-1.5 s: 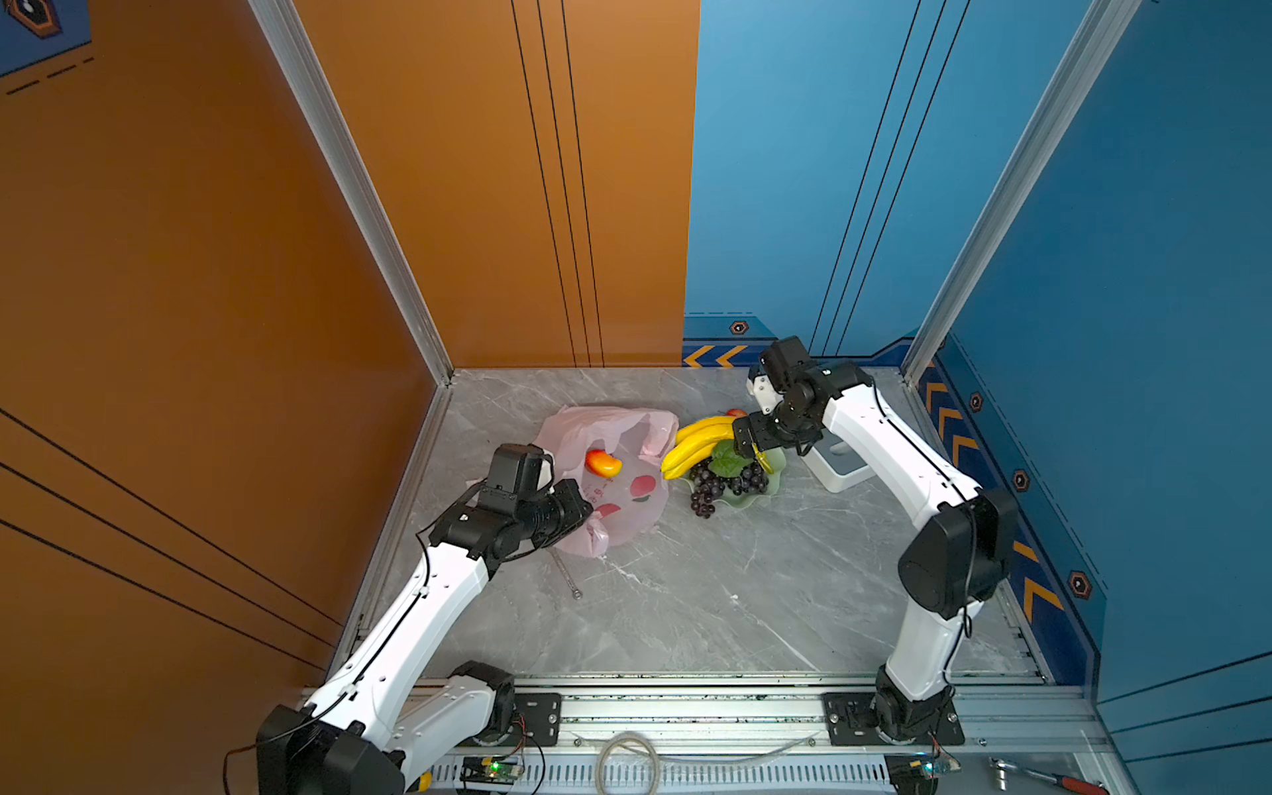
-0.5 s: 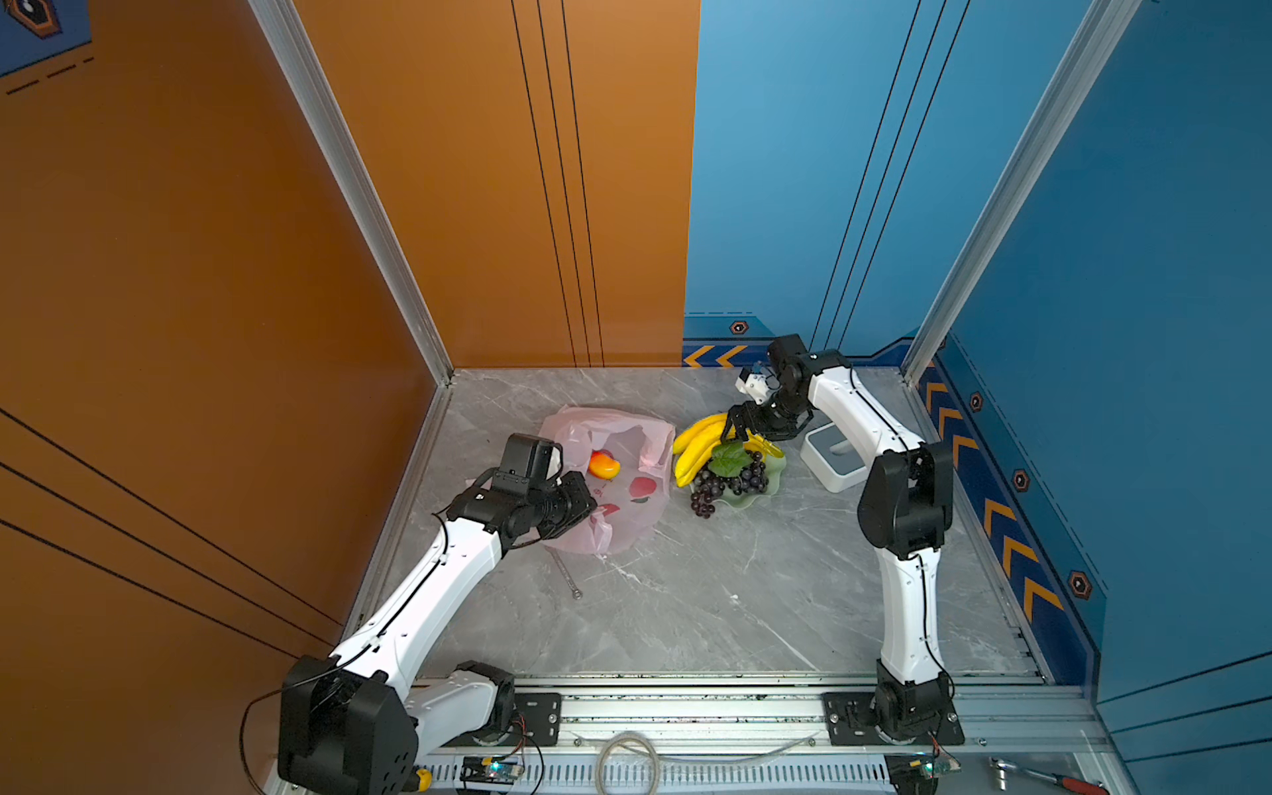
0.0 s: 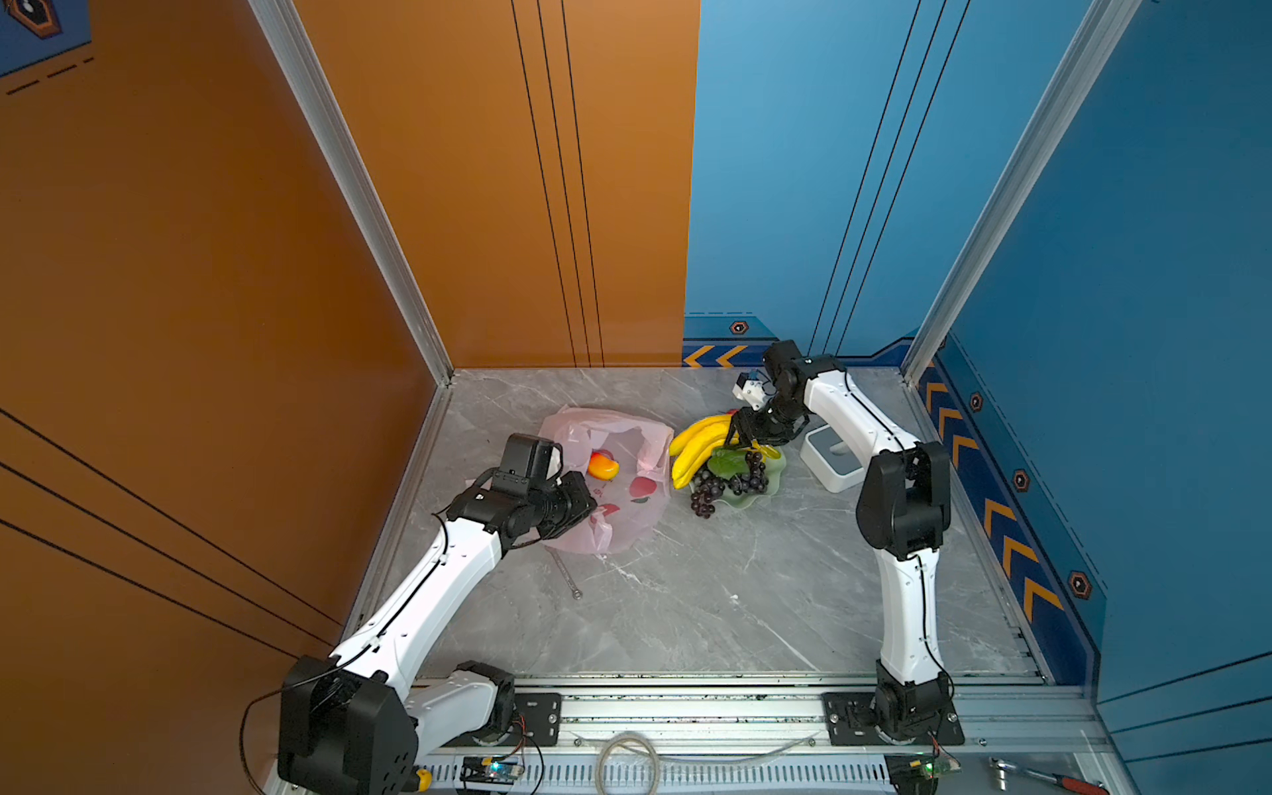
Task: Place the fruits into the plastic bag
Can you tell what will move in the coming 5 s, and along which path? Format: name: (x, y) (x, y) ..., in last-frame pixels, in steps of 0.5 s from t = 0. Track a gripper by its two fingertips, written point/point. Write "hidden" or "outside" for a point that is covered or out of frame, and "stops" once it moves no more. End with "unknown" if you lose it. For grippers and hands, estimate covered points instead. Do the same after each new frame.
yellow banana bunch: (706, 445) (707, 438) (708, 431) (716, 416) (703, 427) (672, 461) (637, 481) (608, 472) (594, 459) (588, 455) (578, 455)
robot's right gripper: (728, 447)/(750, 447) (740, 446)/(753, 446) (750, 447)/(752, 447) (758, 435)/(760, 435) (758, 435)/(760, 434) (724, 485)/(726, 484) (678, 512)/(680, 513) (633, 495)/(635, 496) (629, 489)/(631, 490) (623, 474)/(625, 474) (604, 480)/(606, 480)

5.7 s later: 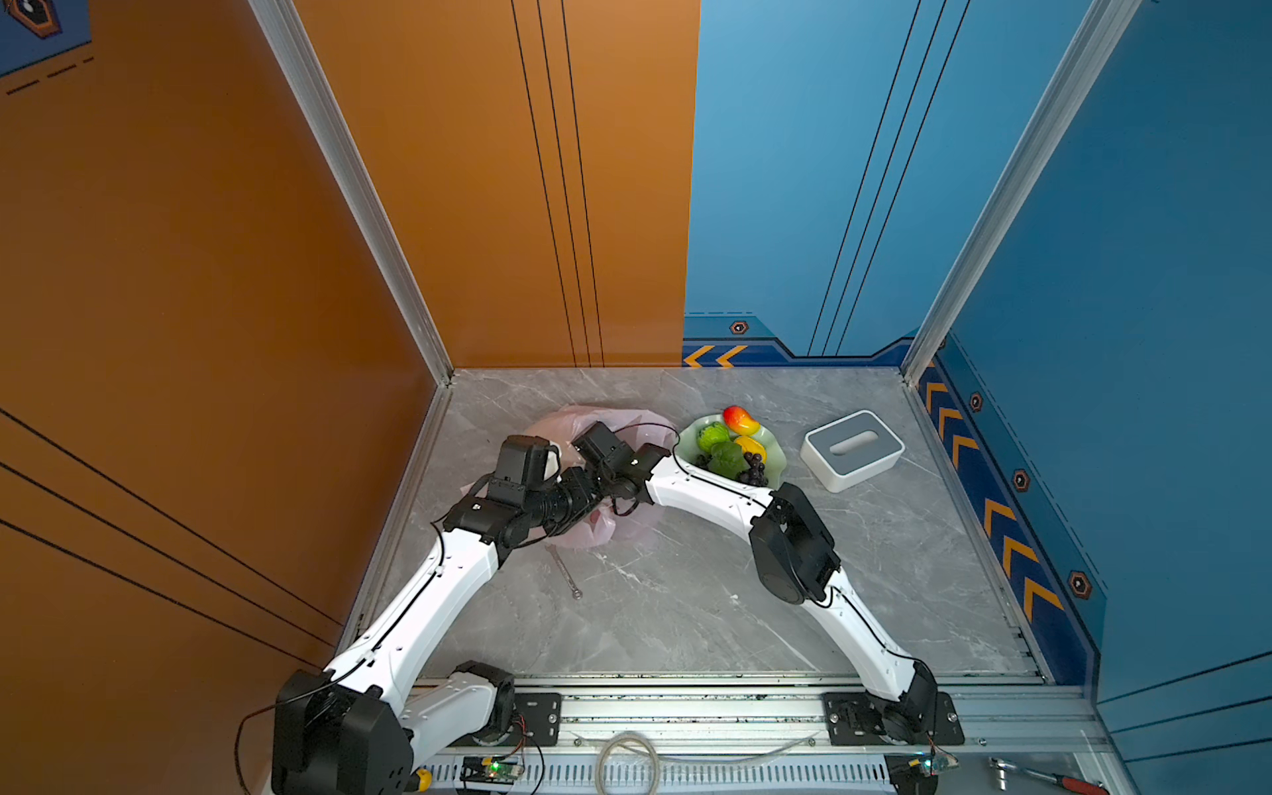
robot's right gripper: (585, 479)/(599, 477) (572, 481)/(610, 474) (571, 482)/(610, 475) (598, 485)/(639, 478) (639, 492)/(683, 486) (727, 431)/(772, 436) (727, 417)/(767, 417) (724, 410)/(760, 410) (720, 417)/(755, 416) (725, 419)/(757, 418) (729, 425)/(760, 424)

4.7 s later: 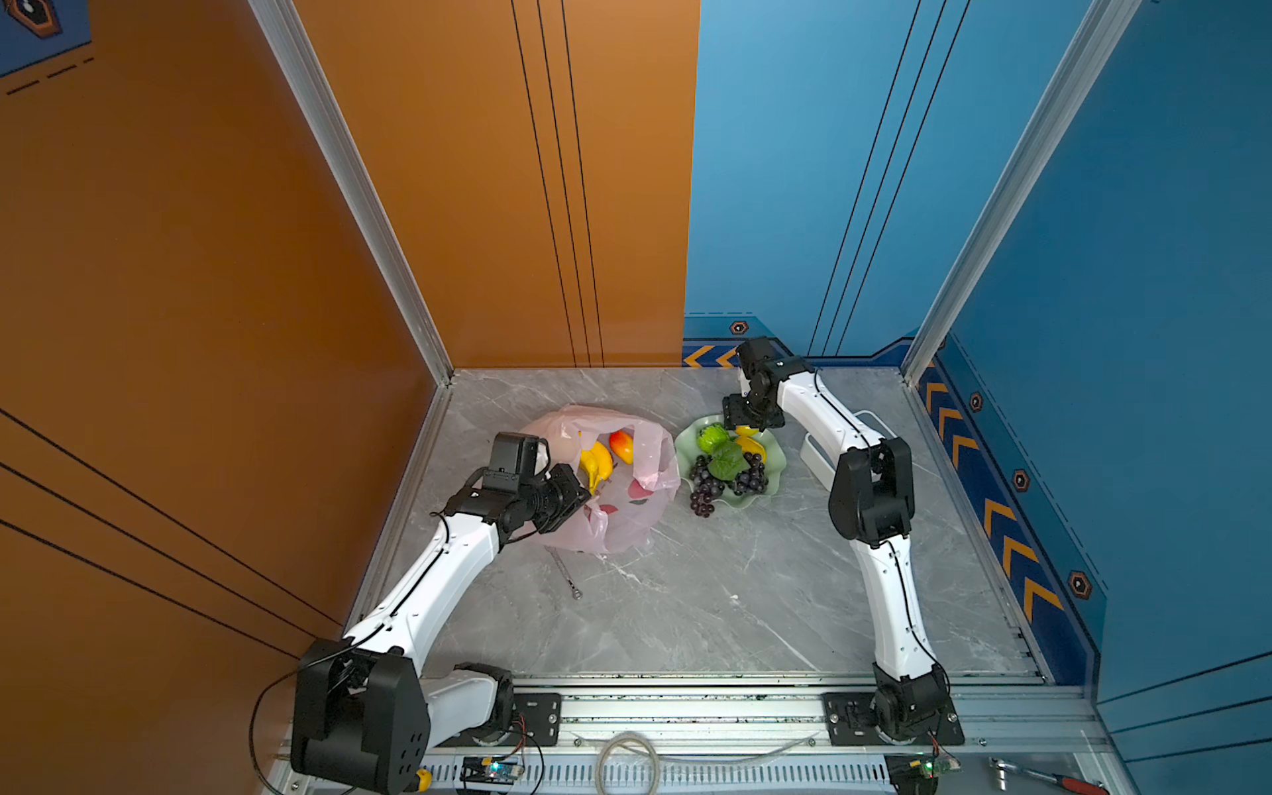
red-yellow mango: (741, 423) (741, 423) (740, 427) (741, 427) (753, 418) (765, 408) (762, 429) (728, 467) (663, 507) (612, 504) (591, 496)
robot's right gripper: (728, 424)/(760, 423) (730, 425)/(757, 423) (727, 427)/(747, 424) (732, 429)/(750, 426) (740, 419)/(758, 417) (750, 393)/(770, 394) (754, 413)/(773, 419) (709, 461)/(725, 468) (644, 508)/(661, 513) (593, 499)/(608, 506) (568, 495)/(582, 503)

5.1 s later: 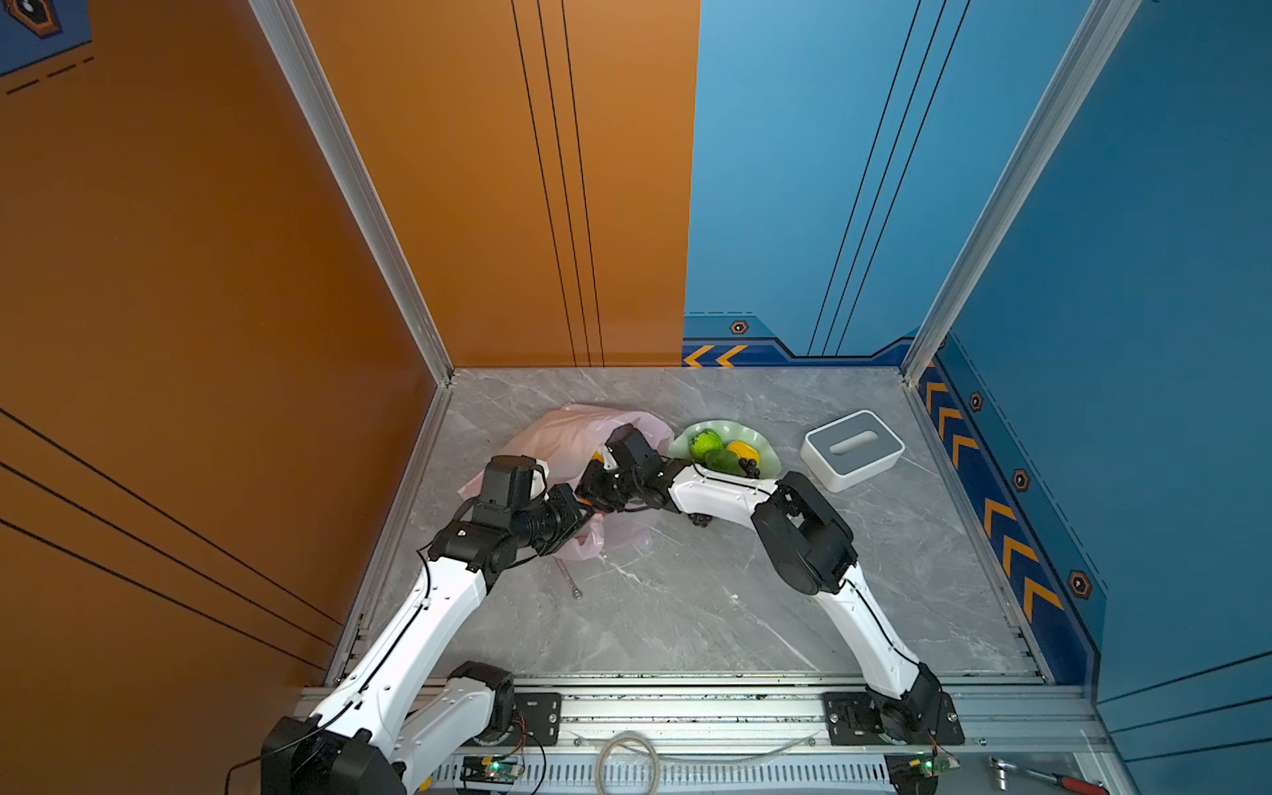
robot's right gripper: (564, 490)/(578, 498) (551, 473)/(575, 490) (561, 474)/(596, 492) (572, 467)/(611, 482) (609, 469)/(655, 475) (670, 446)/(722, 440) (769, 419)/(822, 432) (738, 476)/(787, 489) (728, 487)/(772, 474) (725, 483)/(765, 470) (732, 479)/(756, 473)

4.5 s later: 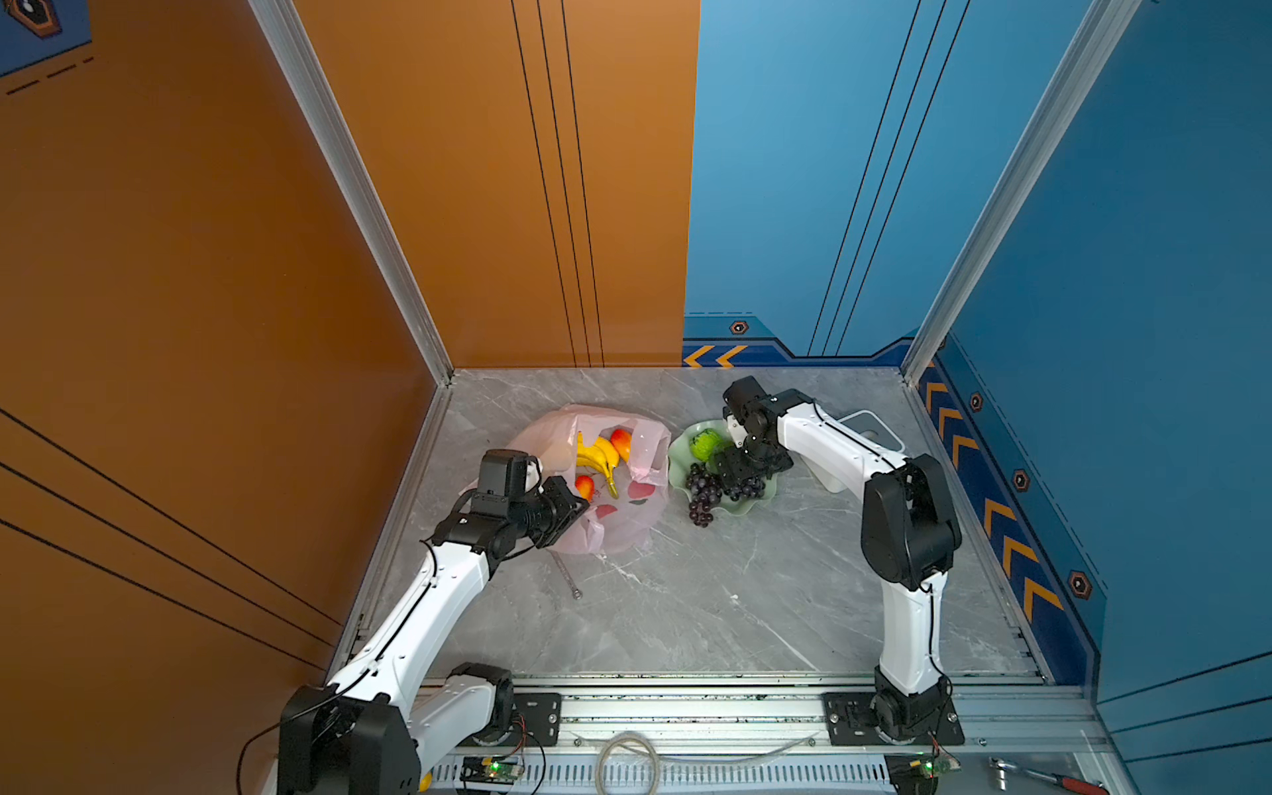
dark grapes with green leaf: (739, 479) (742, 474) (745, 469) (749, 459) (758, 428) (767, 391) (751, 371) (729, 356) (696, 380) (658, 421) (637, 445)
robot's right gripper: (725, 483)/(765, 470) (732, 479)/(756, 473) (737, 474)/(753, 470) (743, 457)/(758, 455) (754, 424)/(769, 423) (762, 385)/(777, 386) (766, 358)/(780, 362) (732, 346)/(743, 353) (694, 370)/(704, 377) (654, 413)/(664, 418) (623, 449)/(634, 452)

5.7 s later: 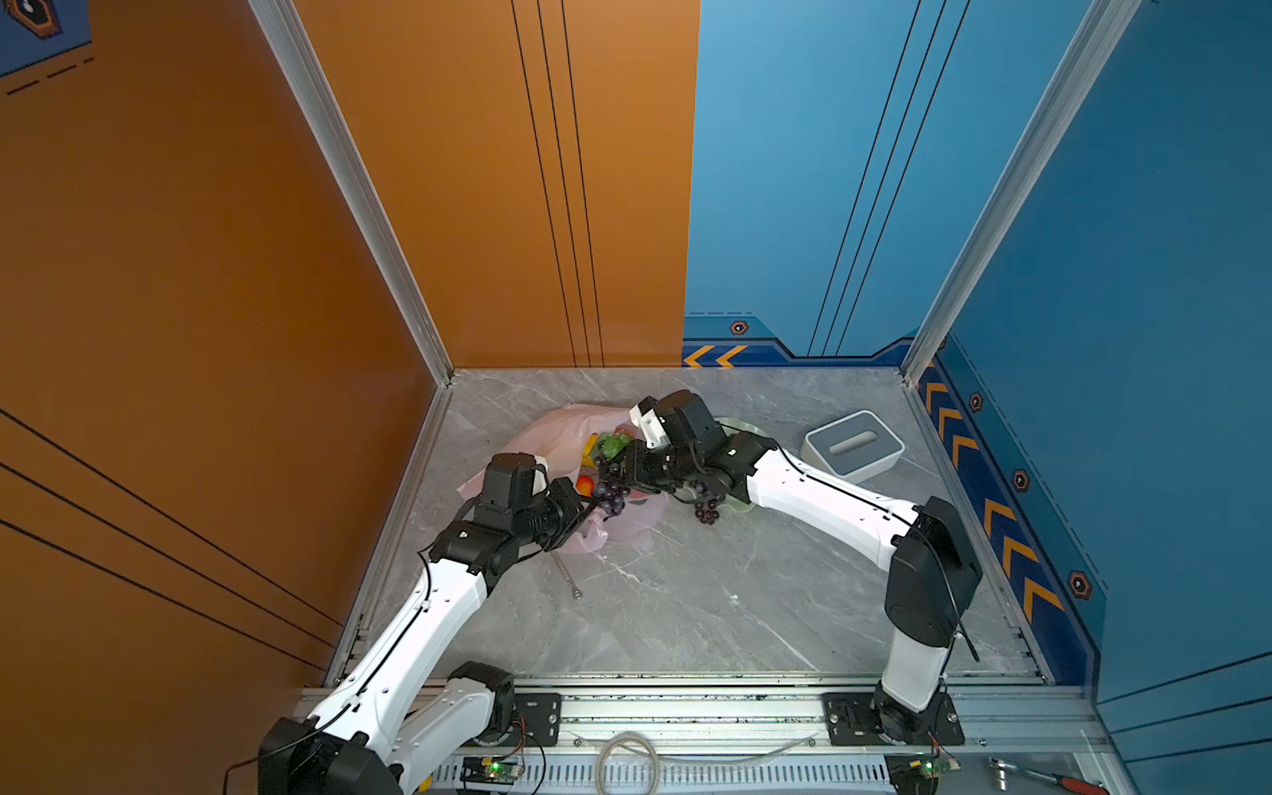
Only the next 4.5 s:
dark grapes with green leaf: (608, 479) (592, 490) (582, 492) (580, 486) stops
robot's right gripper: (602, 475)/(613, 478) (583, 487)/(593, 491) (559, 488)/(568, 494) (555, 463)/(562, 469) (547, 467)/(560, 481) (537, 464)/(569, 483) (551, 482)/(594, 478) (572, 482)/(617, 466) (613, 474)/(663, 456) (663, 460)/(716, 448)

